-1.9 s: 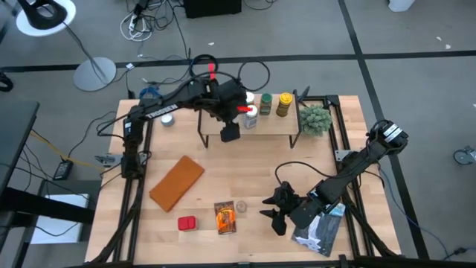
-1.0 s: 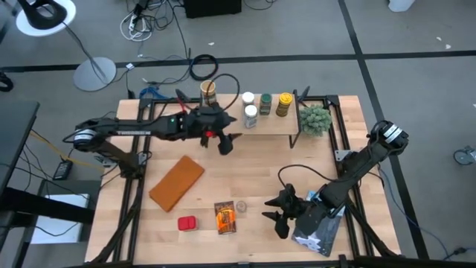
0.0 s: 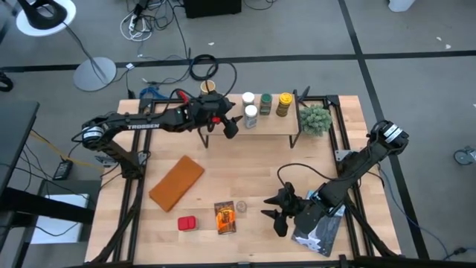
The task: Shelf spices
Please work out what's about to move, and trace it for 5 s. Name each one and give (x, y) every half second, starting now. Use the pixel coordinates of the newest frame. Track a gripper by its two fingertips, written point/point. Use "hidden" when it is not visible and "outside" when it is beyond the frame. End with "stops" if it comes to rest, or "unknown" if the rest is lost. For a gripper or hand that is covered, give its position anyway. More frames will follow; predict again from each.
robot's left gripper: (235, 103)/(243, 115) (237, 102)/(245, 114) (236, 101)/(244, 113) (221, 111)/(228, 125) (200, 145)/(203, 161) (194, 160)/(196, 176) (192, 163)/(192, 179) (192, 166)/(191, 182) (192, 167)/(191, 183) stops
robot's right gripper: (262, 211)/(265, 202) (261, 210)/(264, 201) (261, 210)/(264, 201) (261, 210)/(264, 201) (257, 207)/(261, 199) (249, 203)/(252, 195) (218, 212)/(220, 202) (194, 218)/(194, 208) (190, 229)/(189, 213) (196, 230)/(194, 211) (219, 220)/(219, 201)

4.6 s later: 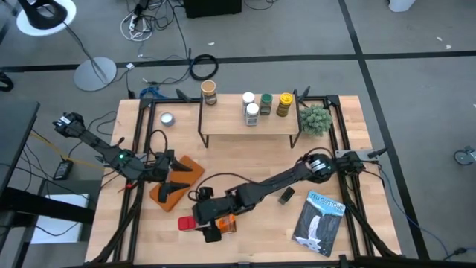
red-lidded spice tin: (187, 223) (187, 223) (187, 223) (187, 223) (187, 223) (187, 223) (187, 223) (187, 223) (187, 223) (187, 223) (196, 192)
robot's left gripper: (192, 170)/(191, 185) (193, 170)/(190, 184) (196, 175)/(194, 188) (196, 176)/(194, 189) (196, 174)/(194, 187) (196, 167)/(196, 179) (197, 170)/(199, 185) (196, 195)/(196, 212) (192, 214)/(194, 230) (187, 214)/(189, 230) (190, 214)/(190, 225)
robot's right gripper: (196, 230)/(194, 210) (224, 220)/(224, 201) (252, 210)/(259, 199) (265, 211)/(270, 206) (285, 183)/(285, 182) (278, 182)/(278, 182) (278, 185)/(278, 185) (277, 186)/(277, 186) stops

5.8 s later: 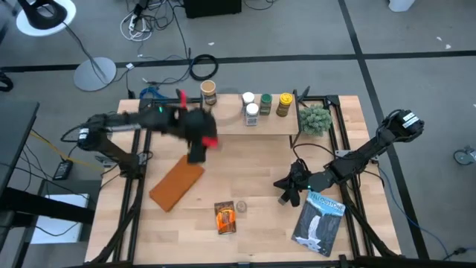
red-lidded spice tin: (210, 141) (222, 111) (227, 103) (228, 111) stops
robot's left gripper: (209, 135)/(209, 146) (225, 97)/(225, 107) (225, 96)/(225, 106) (227, 102)/(227, 113) (224, 92)/(225, 105) (209, 63)/(213, 76) (209, 54)/(214, 65) (203, 66)/(207, 76) (202, 73)/(206, 83) (200, 68)/(204, 78) (216, 115)/(217, 129)

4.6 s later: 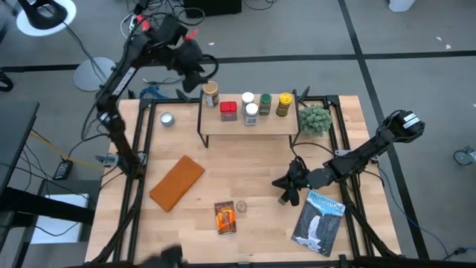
robot's left gripper: (204, 71)/(207, 82) (215, 128)/(216, 141) (212, 169)/(212, 183) (212, 175)/(213, 188) stops
robot's right gripper: (272, 184)/(272, 183) (272, 182)/(272, 182) (273, 183)/(273, 183) (291, 184)/(291, 184) (291, 197)/(291, 197) (283, 204)/(283, 204) (315, 190)/(315, 190) (312, 181)/(314, 180) (301, 180)/(313, 176) (301, 179)/(313, 175) (302, 179)/(306, 176)

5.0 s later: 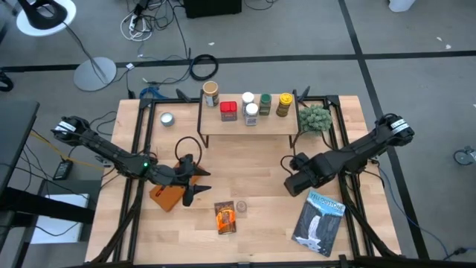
dark spice container: hidden (266, 147) (251, 142) (228, 133) (228, 125) stops
robot's left gripper: (211, 175)/(212, 187) (211, 175)/(212, 187) (211, 173)/(212, 187) (211, 165)/(212, 177) (210, 164)/(212, 176) (210, 164)/(212, 176) (210, 164)/(212, 177) (210, 164)/(212, 177) (211, 164)/(213, 176) stops
robot's right gripper: (302, 179)/(306, 176) (283, 157)/(286, 152) (260, 142)/(262, 136) (232, 133)/(232, 127) (233, 121)/(233, 116) (232, 125)/(232, 117) (231, 124)/(231, 117) (235, 120)/(235, 112) (252, 149)/(253, 142) (256, 189)/(257, 183) (268, 188)/(270, 184)

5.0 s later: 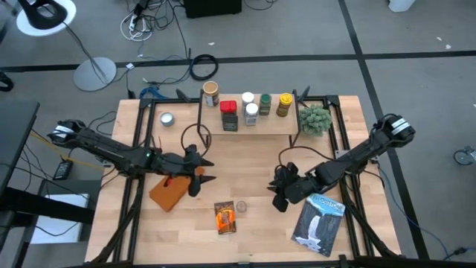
robot's left gripper: (215, 165)/(216, 177) (226, 172)/(229, 185) (237, 188)/(241, 200) (237, 194)/(241, 206) (238, 195)/(243, 207) (239, 195)/(244, 207) (236, 192)/(241, 204) (234, 180)/(237, 195) (227, 185)/(228, 198) (220, 182)/(219, 194) (219, 182)/(219, 194)
robot's right gripper: (268, 188)/(270, 184) (270, 187)/(272, 184) (272, 187)/(273, 184) (272, 187)/(273, 184) (270, 188)/(271, 184) (270, 189)/(271, 185) (265, 195)/(266, 191) (248, 202)/(249, 198) (240, 205)/(240, 195) (242, 208)/(242, 192) (239, 212)/(239, 197)

